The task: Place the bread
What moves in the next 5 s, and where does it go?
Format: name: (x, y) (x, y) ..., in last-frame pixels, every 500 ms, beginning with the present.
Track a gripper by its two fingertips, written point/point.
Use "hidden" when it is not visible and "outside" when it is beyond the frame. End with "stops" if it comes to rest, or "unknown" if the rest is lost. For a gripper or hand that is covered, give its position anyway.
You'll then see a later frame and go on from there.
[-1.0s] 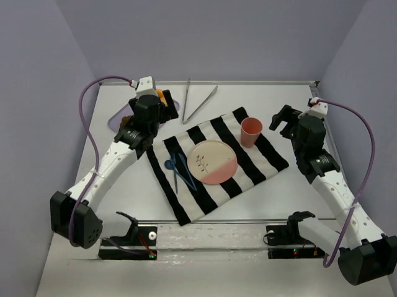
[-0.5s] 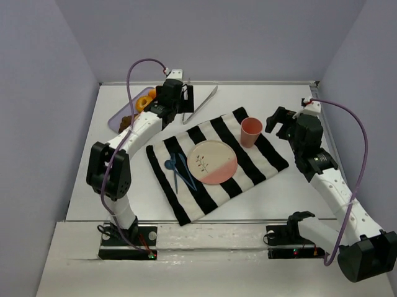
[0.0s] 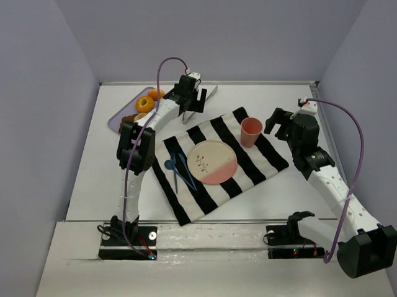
metal tongs: (196, 101) (196, 101) (197, 101) (198, 100) (197, 100) (199, 101) (188, 98) (162, 114) (151, 127) (145, 131) (144, 129)
robot's left gripper: (183, 104)/(200, 107) (182, 105)/(199, 108) (186, 106)/(201, 110) (187, 105)/(202, 108) (188, 104)/(200, 106) (196, 106)/(200, 107) (193, 78)/(197, 78) (164, 123)/(171, 122) (151, 135)/(160, 131) (141, 144)/(150, 138) (142, 140)/(151, 134)

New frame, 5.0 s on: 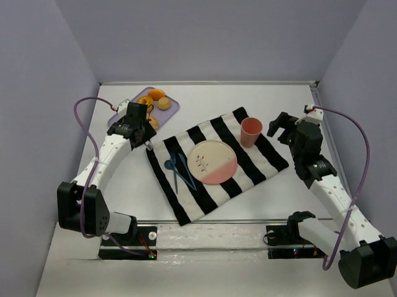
metal tongs: (144, 129) (144, 128) (173, 139) (194, 156) (191, 161) (189, 166) (186, 155) (182, 135) (194, 100) (202, 96) (201, 104)
pale yellow bagel: (148, 123) (148, 121) (191, 129) (221, 148) (217, 154) (214, 159) stops
robot's left gripper: (142, 140)/(151, 134) (145, 138)/(150, 135) (163, 132)/(168, 130) (190, 161)/(195, 162) (185, 169)/(190, 169) (183, 169)/(190, 171) (180, 162)/(190, 163) (178, 140)/(186, 139) (186, 86)/(193, 87) (195, 97)/(204, 102) (189, 93)/(204, 100)

